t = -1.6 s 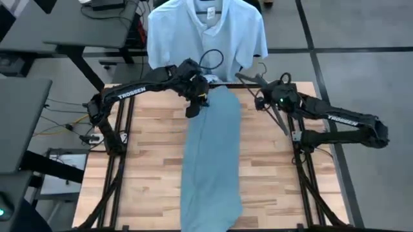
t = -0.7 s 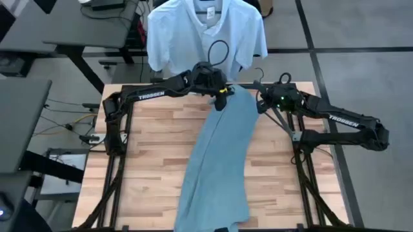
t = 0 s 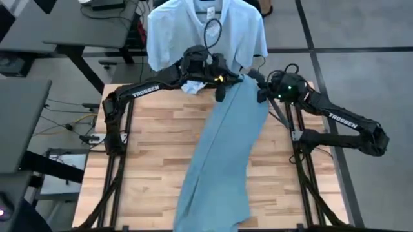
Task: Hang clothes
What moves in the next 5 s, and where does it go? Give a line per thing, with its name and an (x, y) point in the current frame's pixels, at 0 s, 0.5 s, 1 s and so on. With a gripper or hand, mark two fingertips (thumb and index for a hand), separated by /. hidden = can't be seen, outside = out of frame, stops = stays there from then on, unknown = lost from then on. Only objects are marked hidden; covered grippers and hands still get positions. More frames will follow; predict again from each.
blue trousers: (221, 155) (221, 154) (221, 153) (222, 153) (223, 154) (223, 157) (223, 161) stops
gray clothes hanger: (259, 92) (252, 88) (247, 86) (245, 83) (244, 84) (243, 87) (242, 90) (241, 93) (239, 92) (238, 90) (238, 87)
left gripper: (242, 79)/(242, 81) (239, 76)/(239, 78) (237, 71)/(237, 73) (240, 75)/(240, 77) (239, 76)/(239, 79) (239, 83)/(239, 86) (240, 91)/(240, 94) (241, 98)/(240, 101) (238, 86)/(236, 91) (231, 81)/(228, 89) (212, 89)/(212, 96)
right gripper: (258, 83)/(257, 86) (251, 82)/(251, 85) (248, 80)/(248, 83) (249, 78)/(249, 81) (247, 79)/(247, 82) (246, 81)/(246, 85) (245, 84)/(245, 88) (244, 86)/(244, 90) (241, 85)/(242, 88) (242, 83)/(243, 86) (246, 81)/(246, 84)

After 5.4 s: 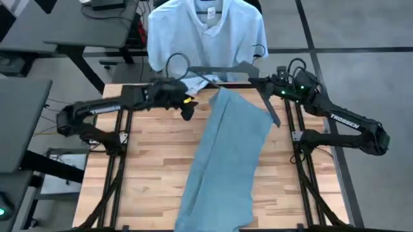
blue trousers: (225, 161) (226, 162) (226, 163) (226, 163) (226, 163) (225, 162) (223, 160) (226, 159) (233, 157) (232, 154) (223, 155)
gray clothes hanger: (238, 85) (237, 87) (237, 88) (236, 88) (237, 88) (237, 87) (238, 87) (242, 86) (251, 84) (251, 93) (243, 110)
left gripper: (194, 97)/(198, 103) (203, 93)/(206, 100) (207, 94)/(209, 100) (204, 95)/(205, 101) (209, 93)/(209, 99) (215, 91)/(215, 95) (221, 89)/(221, 92) (224, 86)/(224, 89) (222, 83)/(222, 86) (214, 80)/(214, 83) (211, 76)/(211, 78)
right gripper: (248, 79)/(249, 82) (250, 81)/(250, 84) (250, 82)/(251, 85) (250, 82)/(251, 85) (251, 82)/(251, 85) (251, 82)/(252, 85) (252, 82)/(253, 85) (255, 81)/(255, 85) (260, 81)/(261, 84) (262, 87)/(261, 92) (250, 103)/(249, 107)

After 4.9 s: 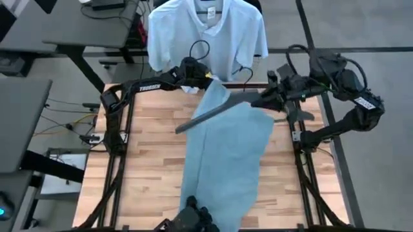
blue trousers: (225, 156) (218, 153) (218, 149) (230, 150) (237, 157) (244, 165) (246, 167) (240, 153) (234, 147) (232, 148) (229, 147)
gray clothes hanger: (245, 108) (237, 118) (239, 119) (259, 104) (267, 104) (275, 105) (277, 103) (264, 90) (249, 88) (243, 89) (238, 88)
left gripper: (213, 79)/(213, 81) (206, 64)/(206, 67) (204, 57)/(203, 60) (210, 61)/(206, 65) (203, 77)/(201, 82) (196, 93)/(196, 99) (208, 115)/(206, 124) (192, 98)/(193, 106) (194, 81)/(197, 90) (214, 86)/(215, 97) (220, 89)/(221, 96)
right gripper: (252, 101)/(251, 105) (244, 110)/(241, 115) (248, 113)/(246, 117) (274, 97)/(273, 102) (285, 96)/(283, 101) (295, 96)/(293, 100) (298, 93)/(297, 98) (277, 83)/(276, 88) (253, 83)/(251, 87) (244, 84)/(242, 88) (240, 81)/(240, 86)

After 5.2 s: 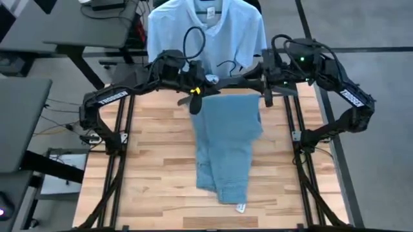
blue trousers: (227, 147) (213, 142) (202, 137) (206, 133) (220, 128) (228, 105) (231, 83) (233, 81) (233, 87) (233, 92) (229, 96)
gray clothes hanger: (236, 87) (224, 81) (215, 76) (209, 68) (222, 63) (232, 37) (239, 14) (241, 13) (240, 19) (238, 25) (229, 32)
left gripper: (219, 89)/(221, 93) (205, 84)/(207, 87) (194, 79)/(196, 82) (184, 63)/(186, 70) (170, 50)/(174, 58) (164, 45)/(170, 54) (164, 44)/(170, 53) (176, 44)/(181, 53) (196, 44)/(200, 53) (215, 43)/(219, 52) (215, 45)/(218, 53)
right gripper: (238, 79)/(239, 85) (252, 77)/(252, 87) (262, 78)/(261, 87) (260, 76)/(259, 80) (260, 49)/(259, 54) (266, 15)/(265, 18) outside outside outside (272, 0)/(273, 3) (267, 4)/(268, 8)

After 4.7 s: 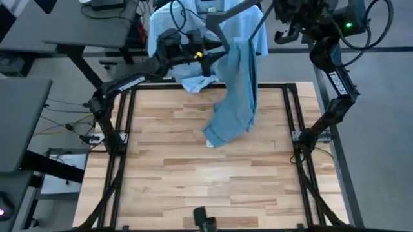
blue trousers: (233, 95) (227, 98) (221, 101) (206, 104) (190, 108) (190, 110) (192, 111) (192, 110) (194, 101) (189, 67) (190, 57)
gray clothes hanger: (237, 27) (223, 36) (208, 45) (195, 59) (182, 72) (187, 77) (187, 79) (189, 76) (199, 52) (204, 9) (205, 5)
left gripper: (223, 43)/(227, 52) (209, 46)/(212, 53) (196, 50)/(197, 53) (179, 59)/(180, 63) (163, 68)/(163, 72) (165, 73)/(165, 77) (167, 75)/(166, 79) (166, 73)/(166, 78) (158, 55)/(163, 64) (153, 27)/(160, 36) (154, 29)/(161, 37)
right gripper: (272, 0)/(273, 3) (264, 7)/(264, 12) (256, 14)/(255, 21) (256, 30)/(254, 37) (256, 46)/(252, 53) (228, 60)/(229, 68) (218, 69)/(219, 77) (220, 71)/(220, 75) (234, 49)/(232, 53) (241, 14)/(239, 18) (239, 8)/(238, 13)

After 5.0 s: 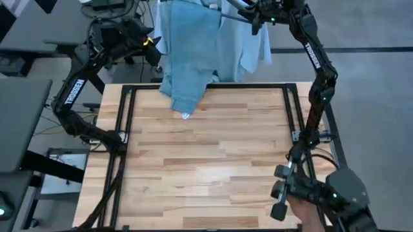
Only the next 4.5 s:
blue trousers: (190, 57) (189, 58) (188, 59) (188, 59) (188, 59) (188, 59) (189, 58) (189, 57) (195, 65) (202, 75)
gray clothes hanger: (205, 5) (205, 6) (205, 6) (205, 6) (205, 6) (205, 6) (206, 5) (206, 4) (209, 12) (213, 22)
left gripper: (154, 29)/(161, 37) (153, 31)/(161, 39) (157, 37)/(164, 45) (171, 47)/(177, 56) (169, 43)/(177, 51) (167, 44)/(174, 52) (164, 43)/(171, 51) stops
right gripper: (239, 8)/(238, 13) (246, 4)/(246, 10) (274, 15)/(266, 24) (287, 44)/(281, 54) (272, 30)/(266, 41) (253, 17)/(246, 28) (243, 12)/(238, 20) (240, 12)/(237, 17) (247, 22)/(246, 26) (258, 35)/(257, 39)
human hand on the right: (288, 197)/(302, 192) (297, 204)/(312, 200) outside outside outside (282, 204)/(295, 199) (284, 204)/(297, 199) (288, 203)/(301, 199) outside outside

